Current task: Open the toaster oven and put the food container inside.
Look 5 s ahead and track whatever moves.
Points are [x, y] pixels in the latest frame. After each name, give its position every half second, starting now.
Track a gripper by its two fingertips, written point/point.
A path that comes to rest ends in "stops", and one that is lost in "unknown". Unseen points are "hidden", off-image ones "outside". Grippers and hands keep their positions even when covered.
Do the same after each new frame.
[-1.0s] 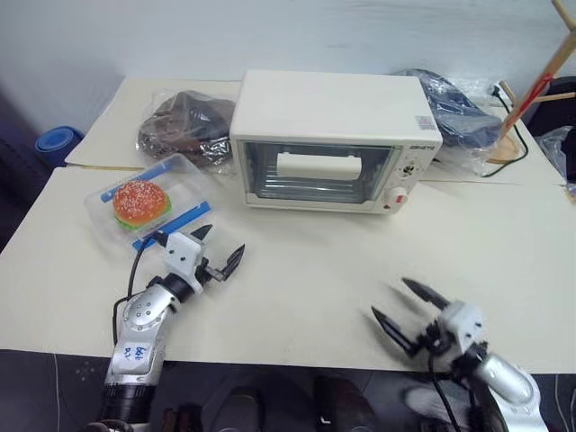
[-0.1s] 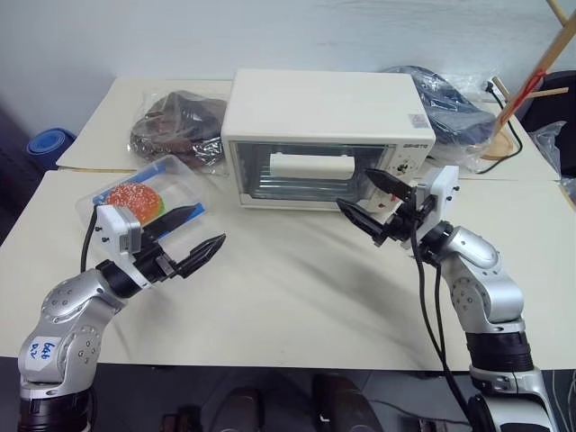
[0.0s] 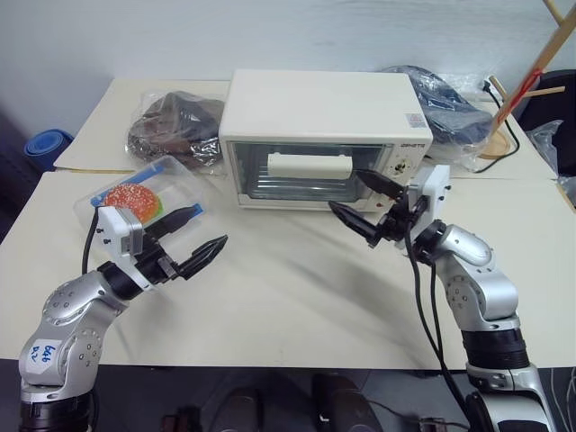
glass toaster oven door with white handle: [311, 175] [308, 199] [307, 221] [305, 239] stops
clear food container with blue clips and a toy burger: [142, 206] [142, 206] [142, 206] [142, 206] [142, 206] [142, 206] [140, 213] [134, 231] [180, 233] [239, 235] [298, 238]
left gripper: [197, 207]/[228, 236] [199, 181]/[216, 198] [244, 199]/[249, 205] [259, 231]/[260, 234] [89, 261]/[124, 267] [46, 248]/[86, 247] [88, 237]/[90, 240] [79, 239]/[80, 243] [113, 223]/[119, 228] [158, 210]/[172, 218] [203, 197]/[225, 208]
right gripper: [354, 171]/[328, 202] [344, 209]/[322, 249] [354, 234]/[334, 275] [405, 224]/[379, 264] [377, 209]/[357, 254] [357, 207]/[340, 256] [356, 216]/[339, 266] [362, 224]/[344, 272] [369, 238]/[352, 282] [374, 254]/[360, 294] [380, 271]/[368, 307]

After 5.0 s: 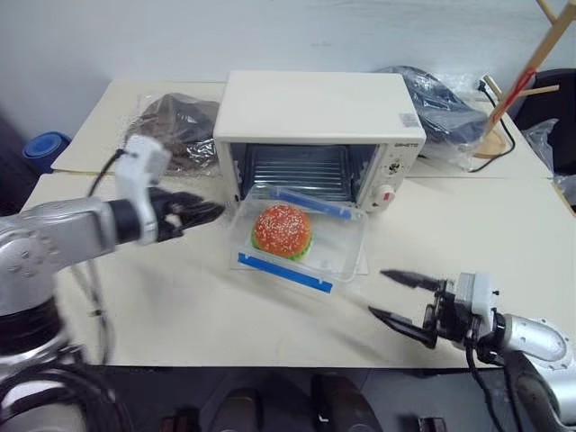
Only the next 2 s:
clear food container with blue clips and a toy burger: [298, 238] [312, 233] [311, 183] [309, 166] [306, 169]
left gripper: [203, 197]/[225, 208] [263, 270]/[265, 274] [268, 216]/[269, 221] [251, 206]/[253, 210] [202, 229]/[211, 269]
right gripper: [380, 271]/[368, 307] [328, 280]/[328, 283] [328, 212]/[328, 215] [325, 193]/[325, 196] [376, 247]/[376, 250]

